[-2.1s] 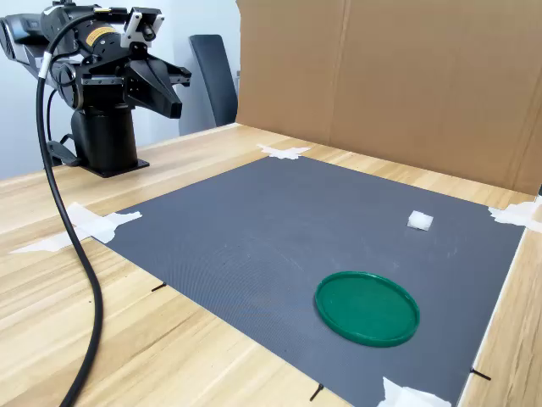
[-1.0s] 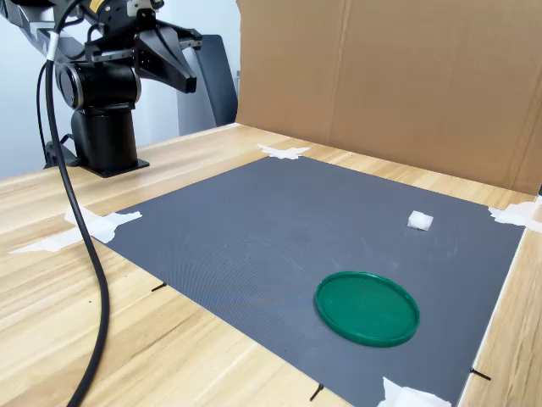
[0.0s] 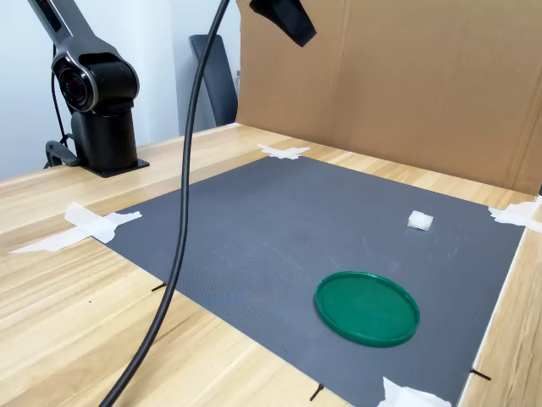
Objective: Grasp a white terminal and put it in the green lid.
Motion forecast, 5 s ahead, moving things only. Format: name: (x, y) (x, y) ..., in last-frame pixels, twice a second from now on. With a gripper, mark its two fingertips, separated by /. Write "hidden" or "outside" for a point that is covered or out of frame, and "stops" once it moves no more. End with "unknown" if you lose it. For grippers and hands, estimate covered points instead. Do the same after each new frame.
black robot gripper: (308, 41)/(310, 39) (331, 59)/(329, 58) (365, 58)/(351, 60) (409, 72)/(385, 72) (455, 114)/(424, 104) (453, 146)/(422, 130) (447, 183)/(417, 162) (441, 202)/(412, 177) (439, 220)/(409, 195) (436, 227)/(409, 204) (432, 230)/(409, 210)

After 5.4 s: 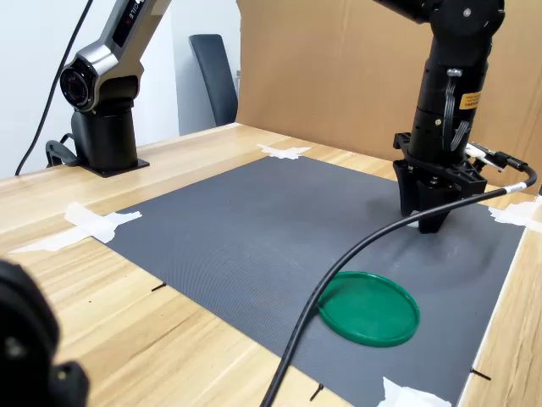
white terminal block: (419, 220) (423, 175) (419, 170) (394, 212) (369, 274) (363, 284) (363, 289) stops
black robot gripper: (429, 231)/(410, 215) (434, 184)/(414, 171) (431, 181)/(413, 166) (405, 224)/(390, 204) (377, 290)/(367, 267) (371, 296)/(361, 270) (382, 257)/(370, 226) (374, 143)/(360, 125) (340, 40)/(329, 36) (379, 22)/(363, 20) (298, 32)/(291, 28)

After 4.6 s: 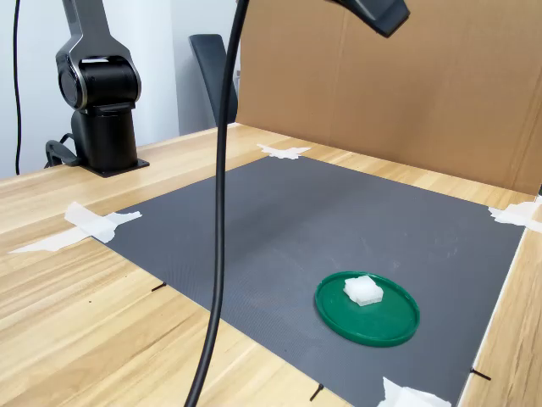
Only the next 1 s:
black robot gripper: (397, 25)/(379, 22) (262, 34)/(259, 31) (201, 73)/(204, 70)

